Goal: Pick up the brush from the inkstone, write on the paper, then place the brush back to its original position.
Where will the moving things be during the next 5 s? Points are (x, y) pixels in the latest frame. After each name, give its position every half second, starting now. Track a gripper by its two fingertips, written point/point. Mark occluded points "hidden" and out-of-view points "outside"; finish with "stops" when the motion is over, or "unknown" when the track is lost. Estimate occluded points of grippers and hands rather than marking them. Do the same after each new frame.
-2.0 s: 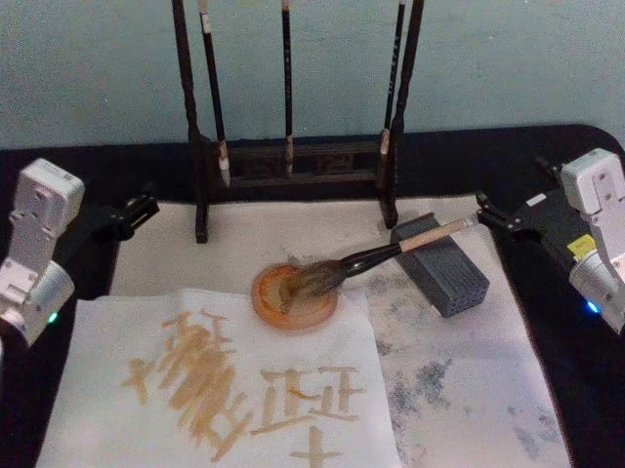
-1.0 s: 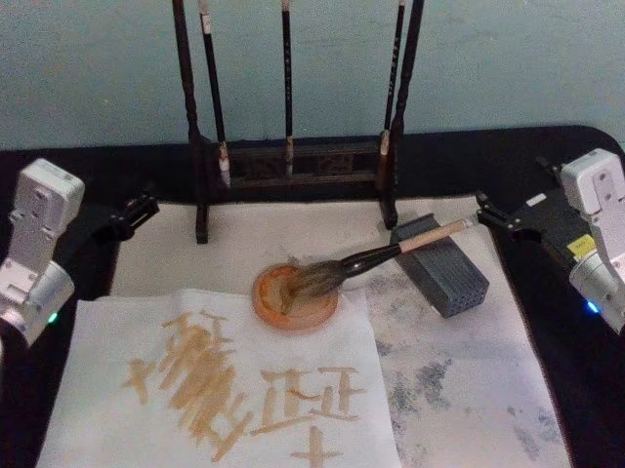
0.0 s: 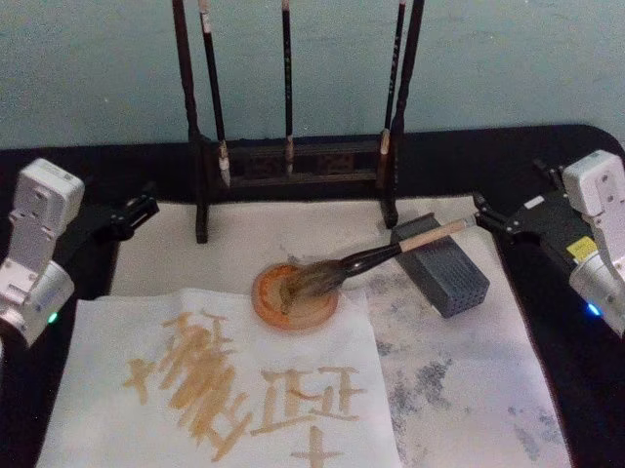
robot's right gripper: (479, 201)/(534, 170) (485, 212)/(540, 182) (489, 227)/(539, 205) (499, 223)/(534, 221) (509, 220)/(529, 236) (504, 212)/(516, 234) (493, 209)/(504, 234) (482, 212)/(492, 237) (470, 215)/(480, 240) (462, 214)/(472, 239) (455, 210)/(465, 236)

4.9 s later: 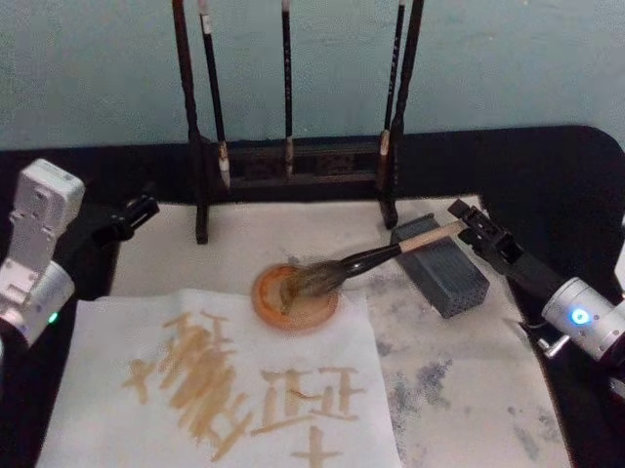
large calligraphy brush: (383, 254) (383, 254) (383, 254) (383, 255) (384, 256) (387, 254) (398, 241) (384, 240) (360, 265) (336, 290) (319, 302)
robot's right gripper: (456, 211)/(466, 236) (453, 210)/(463, 235) (454, 212)/(461, 232) (457, 219)/(460, 227) (458, 221)/(460, 226) (462, 220)/(464, 225) (475, 198)/(476, 202) (457, 181)/(460, 183) (416, 199)/(422, 197) (375, 225)/(381, 219) (342, 246)/(349, 237)

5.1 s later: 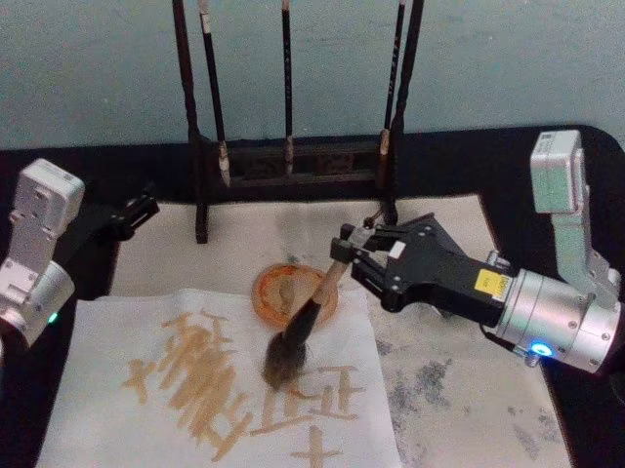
large calligraphy brush: (316, 304) (309, 307) (319, 299) (308, 300) (290, 324) (293, 332) (316, 325) (329, 316) (323, 308) (309, 323) (326, 329)
robot's right gripper: (337, 248)/(344, 239) (328, 254)/(335, 244) (343, 244)/(350, 235) (342, 237)/(348, 227) (314, 269)/(320, 260) (324, 275)/(330, 266) (357, 267)/(363, 259) (388, 252)/(394, 244) (378, 243)/(383, 235) (353, 265)/(358, 257) (372, 273)/(377, 266)

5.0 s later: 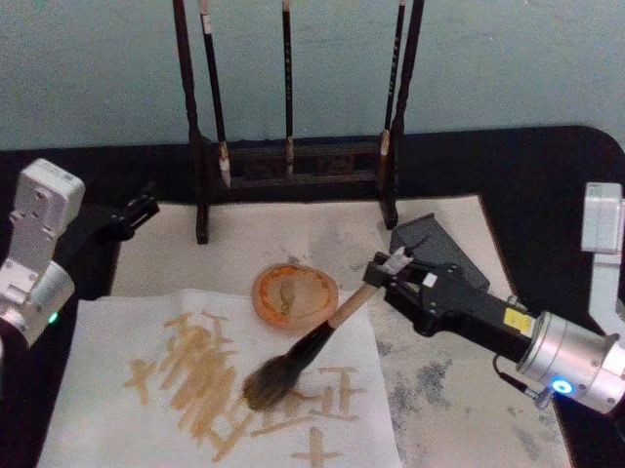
large calligraphy brush: (326, 329) (361, 308) (355, 292) (316, 324) (336, 318) (354, 306) (364, 269) (369, 237) (373, 222) (377, 226) (381, 233)
robot's right gripper: (372, 273)/(377, 266) (413, 253)/(418, 246) (412, 235)/(416, 228) (363, 265)/(368, 258) (374, 269)/(379, 262) (411, 255)/(416, 249) (436, 211)/(440, 207) (433, 176)/(437, 174) (438, 167)/(441, 167) (442, 177)/(445, 178) (445, 186)/(449, 188)

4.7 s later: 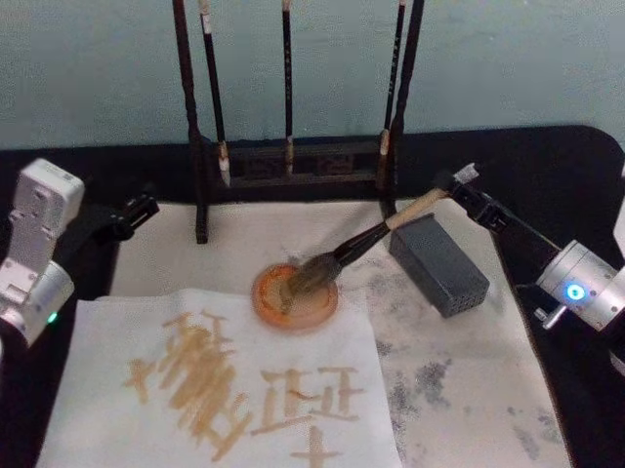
large calligraphy brush: (379, 230) (382, 234) (385, 237) (388, 238) (390, 240) (391, 238) stops
robot's right gripper: (443, 181)/(446, 183) (447, 189)/(450, 191) (450, 194)/(453, 196) (453, 199)/(457, 202) (459, 203)/(463, 205) (461, 204)/(465, 207) (459, 204)/(466, 209) (458, 202)/(480, 215) (461, 211)/(498, 218) (474, 225)/(523, 218) (460, 236)/(513, 215)

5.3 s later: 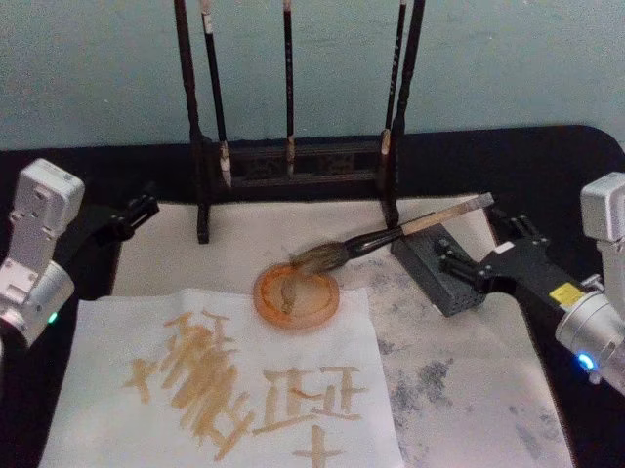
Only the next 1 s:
robot's right gripper: (437, 247)/(491, 219) (408, 267)/(459, 229) (406, 268)/(458, 230)

